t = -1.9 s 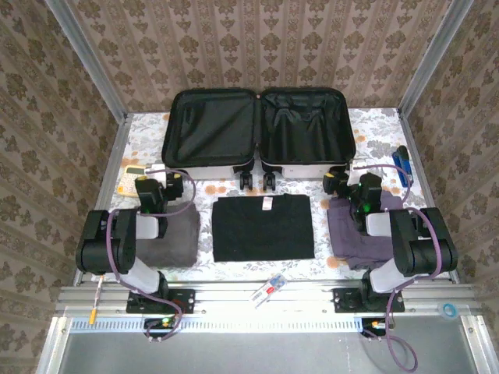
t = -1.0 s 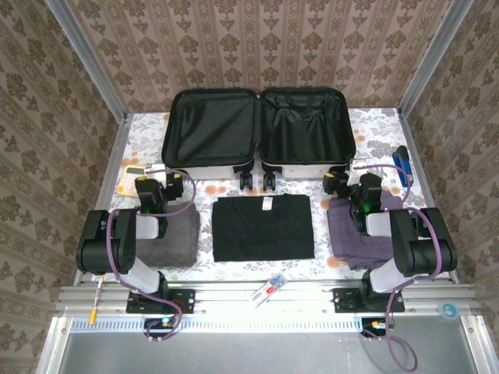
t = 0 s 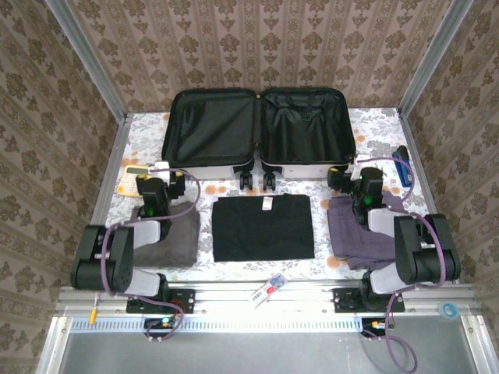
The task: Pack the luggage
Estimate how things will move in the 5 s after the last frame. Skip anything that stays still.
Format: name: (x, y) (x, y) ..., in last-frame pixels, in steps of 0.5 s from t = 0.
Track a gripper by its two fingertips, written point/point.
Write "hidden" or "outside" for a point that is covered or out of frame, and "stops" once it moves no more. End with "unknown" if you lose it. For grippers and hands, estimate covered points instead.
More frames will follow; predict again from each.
black folded shirt: (263, 228) (263, 228) (263, 228) (263, 228) (263, 228) (263, 228) (263, 228) (262, 228) (264, 222) (270, 199) (283, 163)
robot's left gripper: (147, 175)/(176, 174) (122, 142)/(156, 132) (174, 188)/(205, 183) (202, 227)/(232, 226) (208, 234)/(236, 233) (212, 232)/(239, 231) (213, 233)/(239, 232) (228, 232)/(236, 232) (232, 227)/(234, 227) (240, 199)/(241, 199) (254, 154)/(256, 154)
robot's right gripper: (334, 169)/(361, 170) (359, 127)/(391, 133) (324, 169)/(351, 174) (296, 216)/(320, 218) (293, 224)/(317, 226) (290, 226)/(312, 228) (289, 226)/(309, 227) (287, 227)/(294, 227) (289, 224)/(290, 224) (294, 196)/(295, 196) (307, 159)/(308, 159)

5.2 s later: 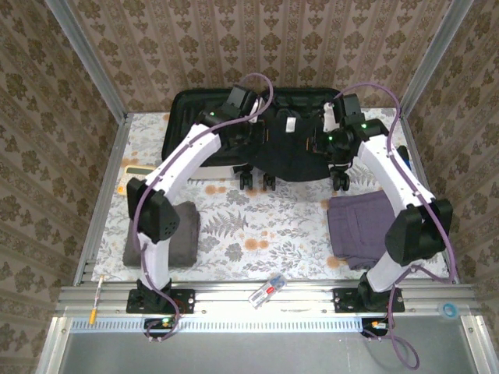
black folded shirt: (289, 147) (295, 141) (300, 134) (304, 129) stops
purple folded garment: (371, 231) (371, 231) (371, 231) (371, 231) (371, 231) (371, 232) (367, 232) (362, 232) (351, 229) (351, 229) (345, 228)
robot's left gripper: (261, 137)/(263, 137) (278, 117)/(279, 117) (280, 122)/(281, 121) (269, 117)/(286, 114) (248, 97)/(269, 94) (237, 131)/(260, 129) (229, 156)/(251, 153) (240, 169)/(262, 169) (266, 191)/(287, 195) (298, 203)/(318, 207) (306, 215)/(324, 219)
robot's right gripper: (311, 146)/(312, 146) (322, 122)/(324, 122) (323, 121)/(324, 121) (323, 112)/(336, 118) (337, 105)/(352, 112) (353, 155)/(372, 164) (344, 210)/(361, 222) (316, 218)/(334, 226) (319, 209)/(340, 217) (370, 203)/(392, 222) (363, 213)/(378, 228)

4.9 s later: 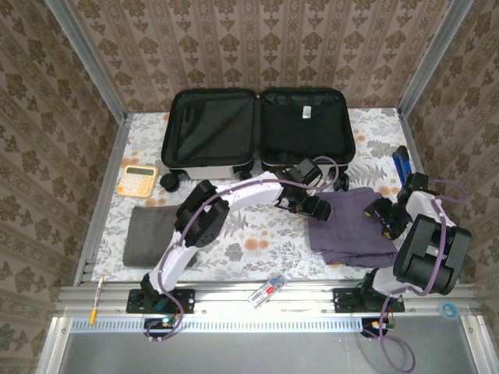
purple folded garment: (351, 228) (322, 224) (320, 226) (320, 227) (322, 226) (323, 225) (323, 204) (318, 159) (313, 127) (310, 123) (306, 128)
robot's left gripper: (307, 214)/(325, 219) (279, 214)/(296, 216) (275, 212)/(295, 215) (280, 217)/(299, 221) (292, 222)/(306, 225) (300, 222)/(304, 223) (301, 204)/(305, 205) (302, 148)/(306, 148) (291, 126)/(294, 125) (289, 126)/(292, 125) (258, 109)/(275, 105)
robot's right gripper: (368, 214)/(383, 230) (332, 215)/(349, 227) (336, 217)/(357, 229) (337, 223)/(357, 235) (337, 223)/(351, 232) (341, 223)/(341, 224) (342, 206)/(343, 206) (334, 153)/(335, 154) (322, 117)/(323, 117) (322, 117)/(322, 117) (326, 109)/(336, 118)

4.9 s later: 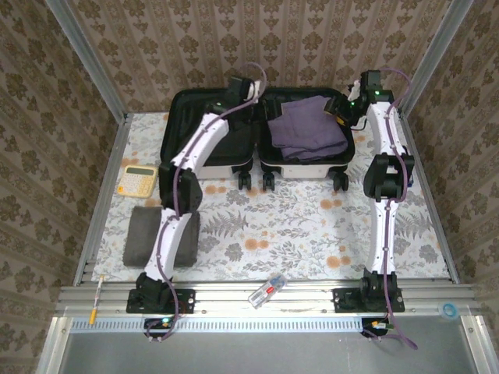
grey folded garment: (162, 235) (162, 235) (162, 235) (162, 235) (162, 235) (165, 235) (168, 235) (192, 229) (207, 225) stops
robot's left gripper: (264, 117)/(280, 112) (246, 113)/(265, 111) (224, 146)/(244, 144) (192, 187)/(214, 185) (177, 213)/(201, 210) (178, 237)/(203, 236) (189, 241)/(206, 241) (222, 226)/(239, 226) (208, 210)/(229, 206) (177, 245)/(199, 234) (176, 253)/(196, 238)
robot's right gripper: (325, 110)/(334, 118) (324, 106)/(335, 114) (317, 112)/(330, 118) (316, 120)/(332, 127) (319, 110)/(335, 117) (309, 136)/(326, 142) (306, 151)/(323, 156) (307, 150)/(324, 155) (296, 158)/(314, 161) (252, 200)/(269, 199) (232, 213)/(250, 210)

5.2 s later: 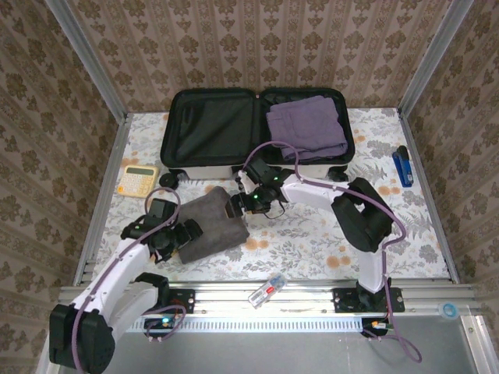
grey folded garment: (207, 225) (207, 225) (210, 221) (218, 210) (233, 176) (268, 136) (295, 117) (303, 120) stops
robot's left gripper: (177, 249)/(197, 234) (180, 244)/(199, 230) (190, 234)/(197, 229) (198, 216)/(201, 215) (216, 183)/(219, 181) (251, 139)/(254, 137) (284, 119)/(287, 118) (291, 119)/(294, 118) (274, 130)/(288, 126) (260, 143)/(275, 140) (243, 149)/(260, 148)
robot's right gripper: (229, 215)/(246, 212) (223, 222)/(238, 220) (225, 222)/(229, 222) (230, 211)/(232, 211) (243, 182)/(245, 182) (278, 138)/(279, 139) (302, 120)/(304, 121) (315, 121)/(316, 122) (316, 121)/(325, 126) (324, 110)/(340, 116) (300, 109)/(321, 110)

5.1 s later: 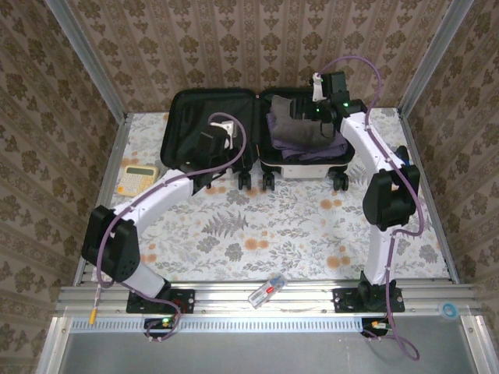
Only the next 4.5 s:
robot's left gripper: (236, 152)/(254, 150) (221, 161)/(239, 158) (220, 163)/(239, 160) (213, 164)/(232, 160) (195, 159)/(215, 154) (159, 154)/(179, 146) (151, 159)/(167, 152) (157, 160)/(169, 156) (162, 160)/(167, 158) (163, 158)/(165, 157)
robot's right gripper: (295, 108)/(317, 109) (284, 117)/(308, 116) (282, 126)/(306, 122) (284, 122)/(309, 117) (297, 113)/(322, 109) (306, 122)/(328, 123) (323, 108)/(344, 111) (347, 116)/(359, 119) (346, 123)/(353, 125) (346, 125)/(349, 126)

